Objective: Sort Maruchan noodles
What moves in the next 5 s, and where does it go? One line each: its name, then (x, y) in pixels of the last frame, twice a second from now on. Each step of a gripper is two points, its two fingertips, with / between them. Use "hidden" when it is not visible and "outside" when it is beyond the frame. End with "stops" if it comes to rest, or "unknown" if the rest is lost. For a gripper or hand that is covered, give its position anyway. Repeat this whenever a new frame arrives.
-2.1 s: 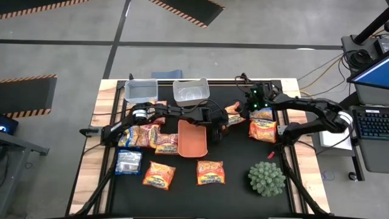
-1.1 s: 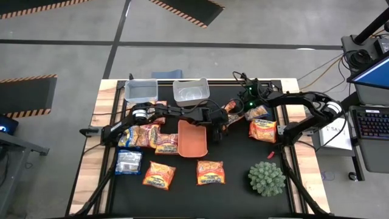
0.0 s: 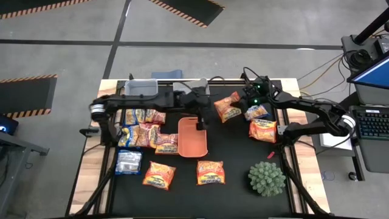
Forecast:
orange noodle packet: (228, 107) (226, 104) (217, 88) (207, 82) (204, 83) (206, 82) (206, 84) stops
left gripper: (207, 125)/(207, 110) (181, 126)/(185, 112) (166, 125)/(170, 111) (159, 126)/(164, 110) stops
right gripper: (232, 103)/(233, 106) (230, 100)/(231, 103) (219, 83)/(220, 86) (208, 75)/(209, 78) (203, 76)/(205, 78) (202, 76)/(205, 77) (202, 78)/(205, 80) stops

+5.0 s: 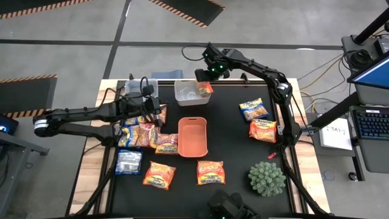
left gripper: (158, 126)/(163, 110) (158, 126)/(163, 110) (158, 126)/(163, 110) (158, 126)/(163, 110) (158, 126)/(163, 110) (158, 128)/(163, 112) (157, 132)/(161, 117) (157, 137)/(154, 124) (156, 139)/(145, 128) (155, 138)/(142, 130) (154, 136)/(139, 131)
right gripper: (200, 78)/(203, 80) (200, 77)/(203, 79) (201, 79)/(205, 81) (202, 79)/(207, 80) (202, 79)/(209, 78) (204, 88)/(211, 95) (209, 100)/(219, 112) (220, 103)/(233, 118) (236, 105)/(245, 120) (240, 107)/(249, 123) (243, 108)/(252, 126)

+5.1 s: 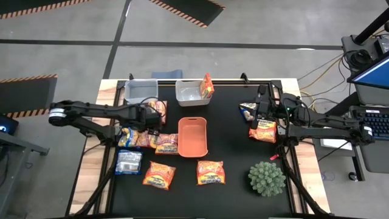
red and pink noodle packet: (148, 136) (148, 136) (147, 136) (149, 135) (149, 135) (149, 135) (149, 135) (149, 134) (150, 127) (151, 115) (143, 95)
left gripper: (154, 136)/(138, 131) (153, 137)/(137, 132) (151, 136)/(141, 132) (154, 134)/(147, 129) (162, 137)/(148, 126) (158, 137)/(144, 130) (153, 134)/(144, 131) (150, 133)/(146, 131) (152, 127)/(149, 125) (154, 115)/(150, 114) (147, 95)/(143, 93)

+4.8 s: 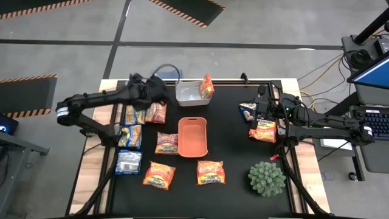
red and pink noodle packet: (146, 100) (137, 86) (134, 85) (133, 86) (134, 89) stops
left gripper: (150, 100)/(146, 99) (142, 87)/(139, 85) (139, 86)/(136, 83) (139, 86)/(136, 84) (143, 93)/(134, 86) (146, 98)/(134, 90) (152, 102)/(139, 94) (149, 97)/(137, 90) (160, 110)/(156, 97) (171, 122)/(173, 105) (171, 125)/(177, 108)
right gripper: (243, 108)/(253, 127) (241, 104)/(252, 125) (241, 104)/(252, 125) (241, 104)/(252, 125) (241, 104)/(252, 125) (241, 103)/(251, 125) (241, 102)/(250, 124) (241, 102)/(250, 124) (235, 106)/(249, 124) (229, 112)/(242, 124) (235, 112)/(244, 123)

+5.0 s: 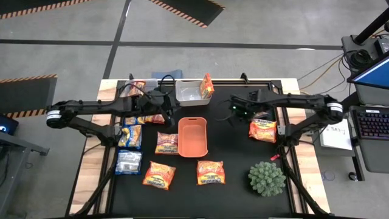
blue noodle packet: (255, 111) (255, 111) (255, 111) (253, 112) (236, 120) (230, 124) stops
left gripper: (171, 125)/(177, 108) (170, 125)/(178, 108) (170, 125)/(179, 108) (171, 125)/(179, 108) (172, 127)/(183, 110) (174, 130)/(187, 112) (192, 127)/(200, 115) (205, 129)/(209, 119) (212, 130)/(214, 122) (217, 130)/(218, 123) (221, 130)/(221, 125)
right gripper: (235, 112)/(244, 123) (243, 114)/(247, 120) (245, 115)/(247, 119) (243, 116)/(246, 119) (229, 123)/(231, 126) (226, 125)/(228, 128) (227, 122)/(231, 127) (231, 114)/(237, 126) (233, 113)/(240, 126) (235, 113)/(242, 125) (234, 114)/(243, 125)

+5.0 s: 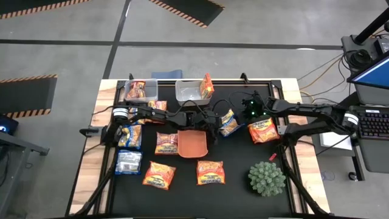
blue noodle packet: (229, 123) (227, 123) (227, 122) (223, 116) (211, 115) (197, 122) (192, 125) (188, 127) (188, 129) stops
left gripper: (221, 130)/(221, 125) (221, 130)/(221, 125) (219, 132)/(219, 120) (204, 124)/(204, 116) (188, 121)/(189, 115) (183, 119)/(184, 113) (183, 119)/(184, 113) (183, 121)/(185, 117) (182, 127)/(183, 122) (179, 132)/(180, 125) (173, 135)/(176, 125)
right gripper: (234, 114)/(243, 125) (229, 118)/(235, 125) (229, 118)/(232, 121) (228, 110)/(229, 113) (217, 111)/(218, 113) (201, 117)/(202, 120) (192, 121)/(194, 124) (188, 125)/(189, 128) (188, 125)/(189, 129) (188, 126)/(191, 133) (189, 128)/(192, 140)

